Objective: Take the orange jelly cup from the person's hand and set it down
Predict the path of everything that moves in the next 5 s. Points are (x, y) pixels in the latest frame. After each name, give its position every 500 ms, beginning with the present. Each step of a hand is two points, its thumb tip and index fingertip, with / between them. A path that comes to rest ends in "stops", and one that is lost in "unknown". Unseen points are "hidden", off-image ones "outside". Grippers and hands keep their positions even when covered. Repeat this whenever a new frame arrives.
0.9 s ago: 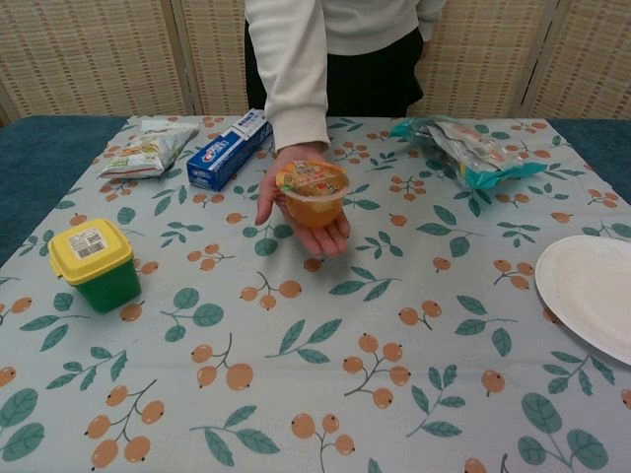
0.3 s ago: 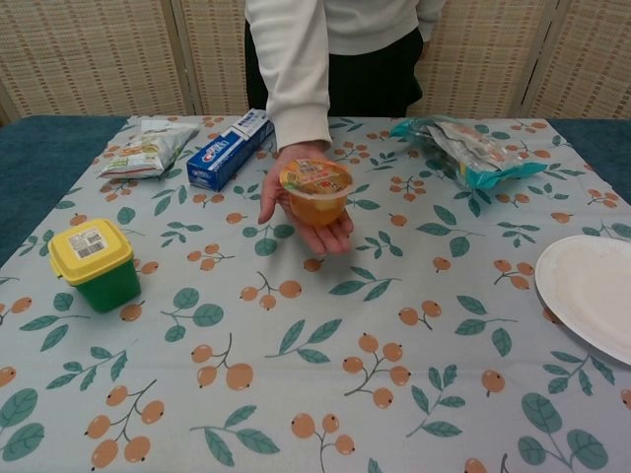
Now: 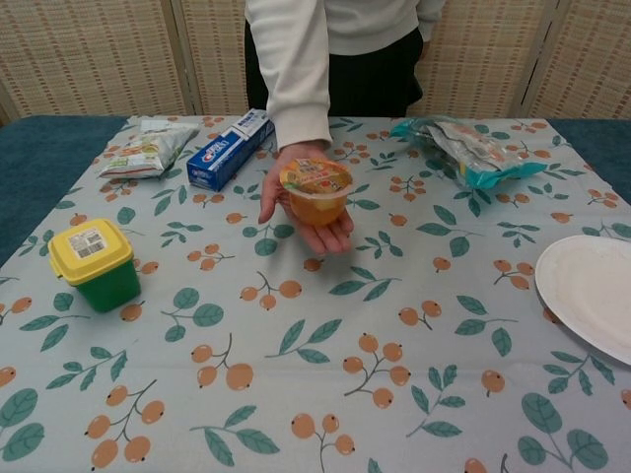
orange jelly cup: (317, 190) (317, 191) (317, 193) (318, 196) (317, 199) (321, 198) (322, 199) (328, 168) (411, 148) (440, 191) (440, 220)
human hand: (262, 222)/(320, 252) (262, 223)/(321, 253) (262, 225)/(322, 255) (259, 227)/(320, 259) (249, 228)/(315, 263) (251, 228)/(321, 260) (256, 228)/(329, 262) (248, 222)/(324, 252) (246, 213)/(320, 245) stops
five-fingered robot hand: outside (554, 209)/(476, 105) (425, 211)/(347, 111) (364, 217)/(296, 127) (338, 235)/(271, 150) (334, 231)/(272, 153) (325, 220)/(283, 173) (326, 186)/(288, 141) (411, 167)/(367, 120) (441, 212)/(400, 168) (441, 240)/(395, 188)

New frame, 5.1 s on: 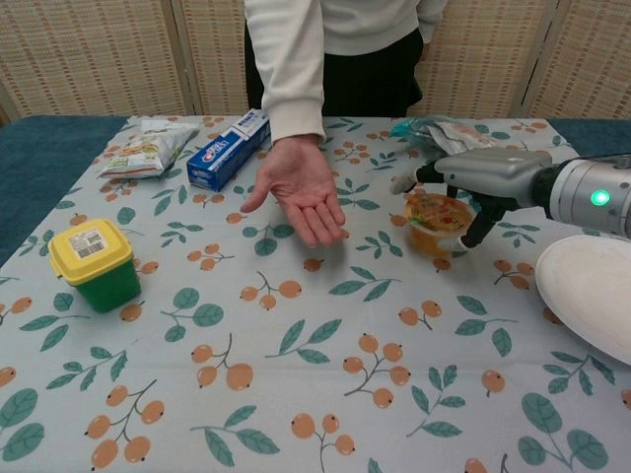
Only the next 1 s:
five-fingered robot hand: (440, 244)/(392, 189) (503, 182)/(452, 100) outside

